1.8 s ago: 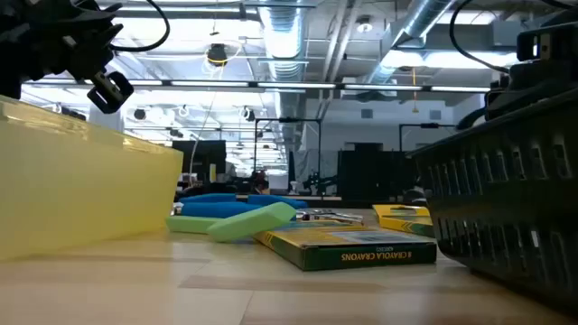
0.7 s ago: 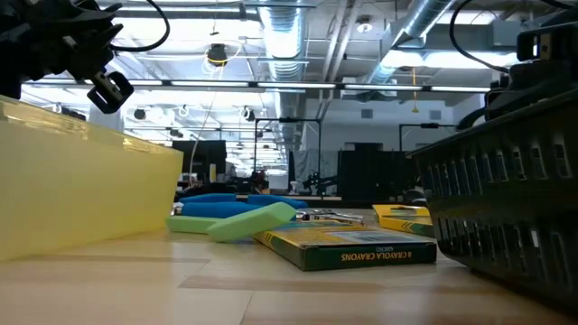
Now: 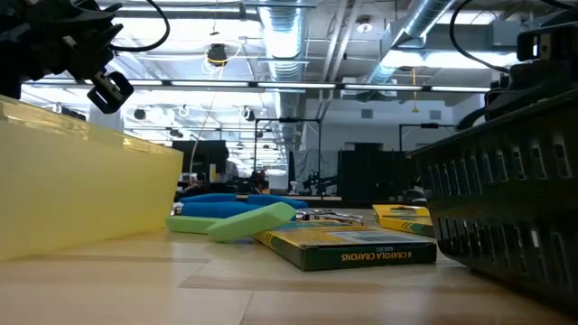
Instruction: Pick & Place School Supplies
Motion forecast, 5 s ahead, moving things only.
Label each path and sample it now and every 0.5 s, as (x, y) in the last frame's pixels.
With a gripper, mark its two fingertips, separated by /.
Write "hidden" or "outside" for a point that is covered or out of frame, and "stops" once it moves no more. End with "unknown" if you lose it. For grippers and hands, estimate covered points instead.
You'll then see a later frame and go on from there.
robot's left gripper: (125, 27)/(120, 20) (125, 27)/(120, 20) (124, 27)/(120, 20) (125, 27)/(120, 21) (125, 27)/(120, 21) (125, 26)/(120, 20) (149, 42)/(146, 36) (154, 36)/(151, 30) (154, 24)/(151, 18) (165, 3)/outside outside
robot's right gripper: (486, 117)/(489, 155) (486, 117)/(489, 155) (486, 117)/(489, 155) (483, 118)/(484, 156) (467, 130)/(472, 164) (462, 129)/(472, 164) (460, 130)/(472, 164) (434, 103)/(442, 135) (428, 96)/(433, 126) (429, 33)/(422, 62) outside/(386, 10)

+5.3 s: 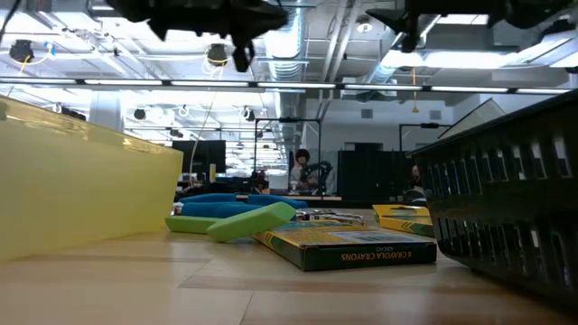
blue-handled can opener: (199, 207) (199, 207) (199, 207) (199, 207) (199, 207) (200, 205) (201, 203) (222, 157) (258, 68) (322, 39) (364, 32)
robot's left gripper: (291, 23)/(291, 19) (270, 111)/(271, 108) (244, 141)/(244, 139) (223, 155)/(225, 150) (208, 176)/(214, 169) (204, 210)/(210, 205) (206, 215)/(208, 214) (233, 163)/(236, 161) (286, 70)/(286, 65) (359, 36)/(357, 32) (407, 5)/outside
robot's right gripper: outside/(366, 11) (346, 24)/(350, 46) (357, 55)/(362, 75) (356, 53)/(361, 73) (356, 50)/(360, 70) (355, 47)/(359, 68) (354, 45)/(358, 66) (353, 43)/(357, 64) (350, 37)/(354, 57) (352, 44)/(357, 64) (354, 51)/(360, 69)

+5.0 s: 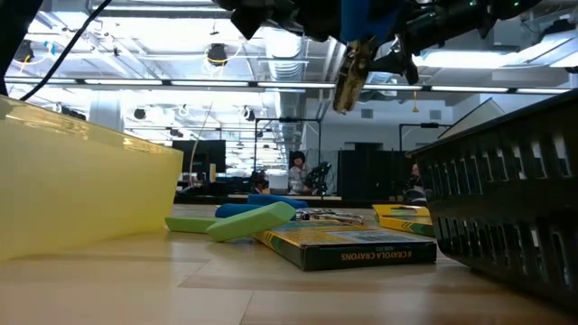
blue-handled can opener: (364, 32) (432, 2) (517, 6) (555, 36) (551, 75) (541, 115) (522, 176) (519, 184) stops
robot's left gripper: (407, 5)/outside outside outside outside outside outside outside outside outside outside outside
robot's right gripper: (354, 51)/(360, 69) (352, 45)/(358, 65) (352, 43)/(356, 62) (351, 43)/(356, 61) (351, 42)/(356, 61) (351, 42)/(356, 61) (351, 42)/(356, 61) (350, 37)/(355, 56) (350, 25)/(355, 44) (356, 6)/(359, 24) (361, 2)/(366, 21)

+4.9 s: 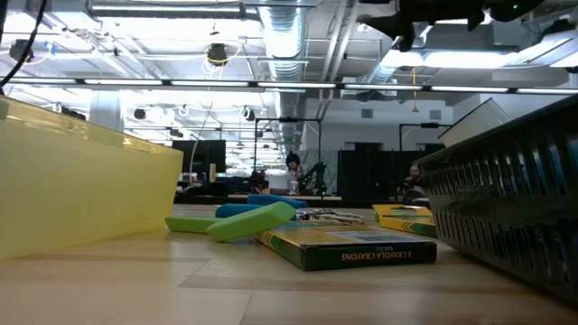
robot's left gripper: outside outside outside outside outside outside (254, 91)/(255, 83) (247, 146)/(244, 135) (247, 165)/(243, 153) (278, 185)/(274, 178) (265, 203)/(258, 197)
robot's right gripper: (359, 2)/(364, 21) outside/(366, 20) outside outside outside outside outside outside outside outside outside

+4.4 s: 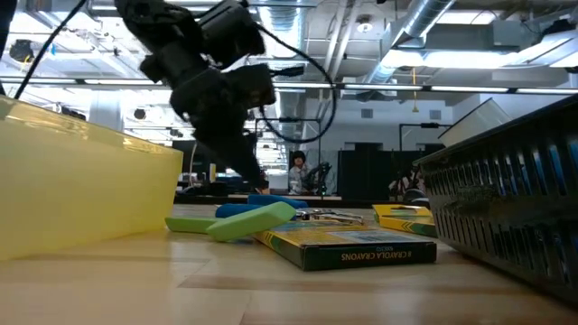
blue-handled can opener: (287, 210) (289, 209) (291, 207) (301, 198) (346, 115) (371, 57) (416, 44) (473, 31) (497, 52) (510, 84) (536, 90)
robot's left gripper: (267, 186)/(262, 179) (267, 202)/(261, 195) (260, 208)/(255, 204) (260, 208)/(259, 207) (330, 127)/(330, 126) (345, 81)/(344, 80) (383, 84)/(381, 83) (443, 79)/(442, 79) (466, 66)/(463, 66) (493, 100)/(490, 101) (505, 118)/(503, 119)

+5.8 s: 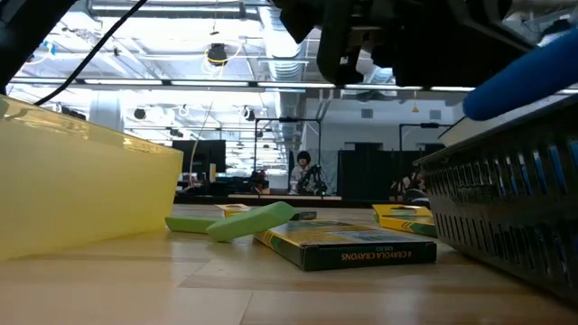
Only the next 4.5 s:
blue-handled can opener: (567, 61) (555, 209) stops
robot's left gripper: (557, 72)/(549, 74) (538, 95)/(526, 98) (464, 107)/(469, 100) (372, 93)/(375, 82) (264, 148)/(272, 140) (246, 147)/(254, 139) (206, 183)/(217, 174) (207, 212)/(220, 203) (229, 205)/(242, 193) (229, 217)/(242, 205)
robot's right gripper: outside outside outside outside (368, 23)/(373, 40) (343, 52)/(350, 70) (316, 48)/(321, 68) (315, 39)/(320, 59) (315, 33)/(319, 53) (315, 33)/(319, 53)

